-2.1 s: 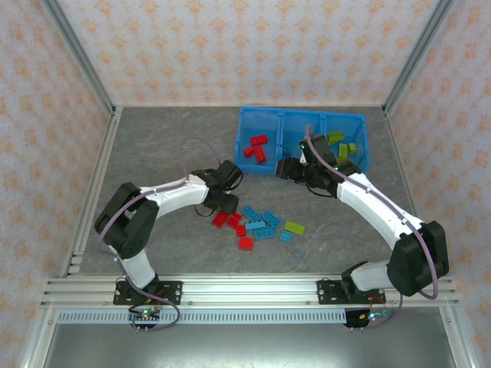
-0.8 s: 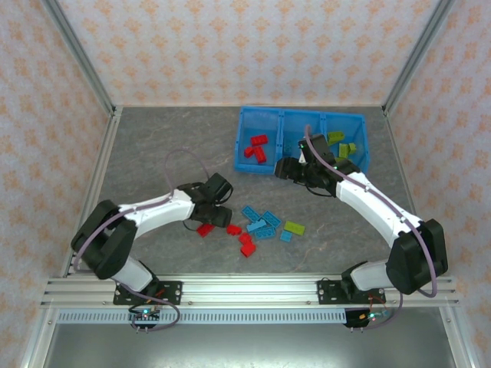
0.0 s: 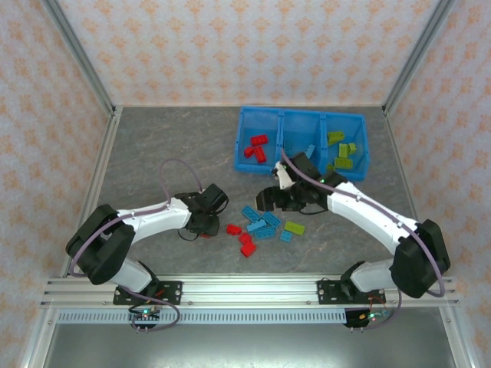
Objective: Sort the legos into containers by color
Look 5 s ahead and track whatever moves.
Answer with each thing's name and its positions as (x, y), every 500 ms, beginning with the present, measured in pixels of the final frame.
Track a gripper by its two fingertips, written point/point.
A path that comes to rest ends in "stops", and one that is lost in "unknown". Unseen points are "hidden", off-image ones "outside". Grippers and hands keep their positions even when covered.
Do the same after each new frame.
red rectangular lego: (205, 231) hidden hidden hidden (249, 143) stops
blue rectangular lego: (251, 214) (251, 214) (251, 214) (251, 214) (251, 214) hidden hidden hidden (291, 159) stops
robot's left gripper: (204, 226)/(212, 228) (247, 145)/(255, 147) (255, 132)/(265, 135) (234, 128)/(247, 133) (196, 166)/(213, 181) (192, 172)/(214, 195) (200, 168)/(221, 192) (212, 172)/(230, 198) (212, 176)/(230, 203) (213, 180)/(228, 208) (213, 181)/(228, 208)
robot's right gripper: (259, 205)/(277, 204) (271, 184)/(292, 186) (281, 181)/(304, 186) (269, 192)/(292, 193) (243, 218)/(259, 211) (246, 206)/(252, 203) (267, 162)/(273, 161) (303, 136)/(309, 137) (285, 157)/(297, 160) (271, 215)/(287, 213) (267, 220)/(282, 215)

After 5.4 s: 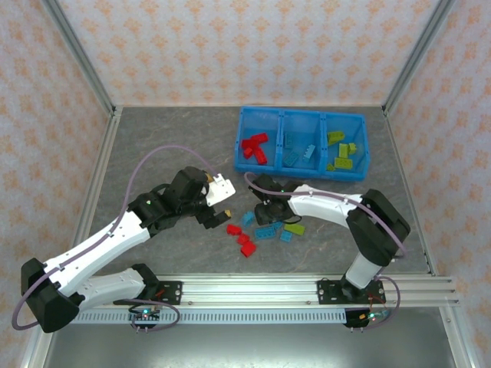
red rectangular lego: (234, 229) (225, 233) (217, 237) stops
blue rectangular lego: (275, 221) (277, 219) (278, 216) hidden hidden hidden (307, 137) stops
light blue rectangular lego: (247, 219) (235, 218) (222, 217) (217, 217) (217, 217) (217, 217) (217, 218) (229, 203) (245, 184) hidden hidden
robot's left gripper: (212, 182)/(227, 210) (211, 182)/(226, 210) (212, 183)/(227, 211) (210, 182)/(225, 210) (202, 178)/(219, 204) (199, 171)/(224, 183) (208, 198)/(230, 202) (215, 212)/(223, 213) (259, 155)/(266, 157) (300, 130)/(309, 134) (280, 135)/(294, 142)
robot's right gripper: (263, 217)/(277, 213) (264, 217)/(281, 213) (272, 219)/(278, 218) (296, 157)/(301, 158) (299, 133)/(311, 135) (276, 151)/(295, 154) (257, 183)/(281, 186) (258, 186)/(282, 190) (277, 176)/(302, 182) (294, 174)/(320, 184) (300, 183)/(326, 193)

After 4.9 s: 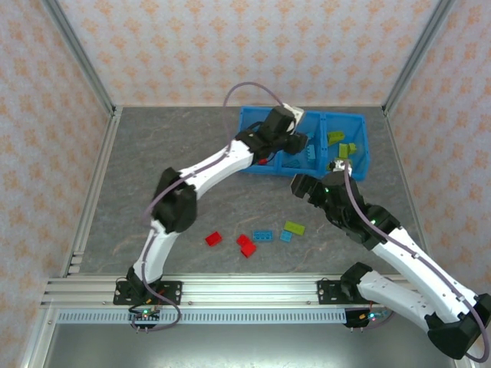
green rectangular lego: (295, 228) (295, 228) (295, 228) (295, 229) hidden hidden hidden (334, 148) (334, 148) (334, 148) hidden
robot's left gripper: (290, 132)/(302, 138) (236, 151)/(255, 171) (223, 181)/(237, 207) (222, 181)/(235, 207) (222, 181)/(236, 208) (216, 180)/(230, 207) (214, 180)/(228, 207) stops
robot's right gripper: (299, 179)/(325, 188) (294, 207)/(320, 219) (283, 222)/(305, 230) (289, 218)/(304, 225) (327, 150)/(339, 162) (338, 126)/(352, 143) (315, 136)/(336, 151) (283, 209)/(306, 215) (279, 232)/(300, 235) (284, 237)/(294, 239) (299, 189)/(306, 192)

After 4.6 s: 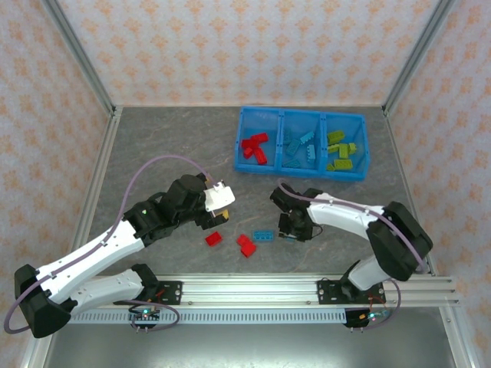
red rectangular lego: (213, 238) (213, 238) (213, 238) (213, 238) (213, 238) (213, 238) (213, 238) hidden hidden hidden (268, 136)
small blue lego: (290, 236) hidden (293, 136) stops
robot's left gripper: (212, 181)/(225, 209) (212, 181)/(225, 209) (209, 180)/(222, 208) (209, 180)/(222, 208) (210, 181)/(229, 196) (208, 228)/(224, 238) (212, 235)/(219, 239) (235, 183)/(242, 186) (258, 129)/(271, 135) (240, 130)/(259, 140) (199, 171)/(220, 196)
robot's right gripper: (286, 235)/(294, 237) (304, 170)/(311, 173) (297, 133)/(306, 139) (290, 141)/(304, 149) (275, 159)/(295, 162) (272, 162)/(292, 165) (272, 163)/(292, 167) (261, 191)/(279, 194) (274, 180)/(295, 186) (275, 183)/(296, 190) (258, 224)/(285, 228)

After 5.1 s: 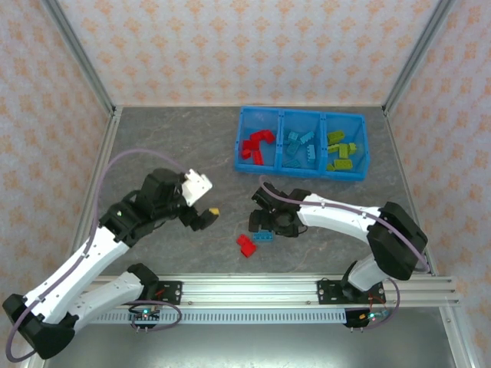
blue rectangular lego: (262, 235) (263, 236) (267, 236) hidden (302, 152) stops
robot's left gripper: (197, 184)/(216, 209) (197, 187)/(214, 214) (198, 187)/(214, 215) (201, 190)/(217, 217) (199, 190)/(216, 217) (194, 186)/(219, 189) (226, 242)/(246, 231) (244, 253)/(257, 244) (251, 237)/(260, 231) (259, 136)/(269, 131) (253, 134)/(268, 130)
robot's right gripper: (256, 227)/(284, 230) (255, 234)/(277, 236) (260, 229)/(276, 231) (296, 145)/(310, 152) (292, 125)/(312, 136) (303, 137)/(325, 149) (299, 143)/(321, 154) (302, 141)/(324, 153) (287, 180)/(310, 189) (300, 166)/(321, 180) (303, 168)/(324, 182)

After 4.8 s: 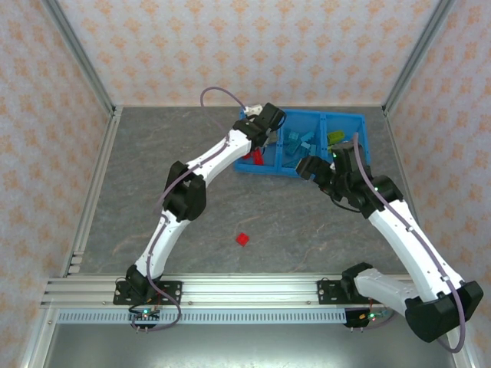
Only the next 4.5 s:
small red lego: (242, 239) (242, 239) hidden hidden hidden hidden (252, 148) stops
robot's left gripper: (256, 136)/(267, 133) (239, 136)/(254, 131) (182, 160)/(205, 168) (188, 192)/(206, 219) (188, 191)/(205, 220) (183, 184)/(204, 209) (173, 179)/(199, 201) (156, 178)/(188, 185) (140, 177)/(168, 175) (148, 172)/(175, 170)
robot's right gripper: (302, 168)/(324, 182) (294, 175)/(317, 187) (242, 234)/(265, 227) (238, 243)/(250, 235) (245, 215)/(252, 212) (254, 129)/(261, 129) (256, 131)/(269, 130) (327, 155)/(353, 162) (351, 172)/(376, 185) (341, 168)/(367, 178)

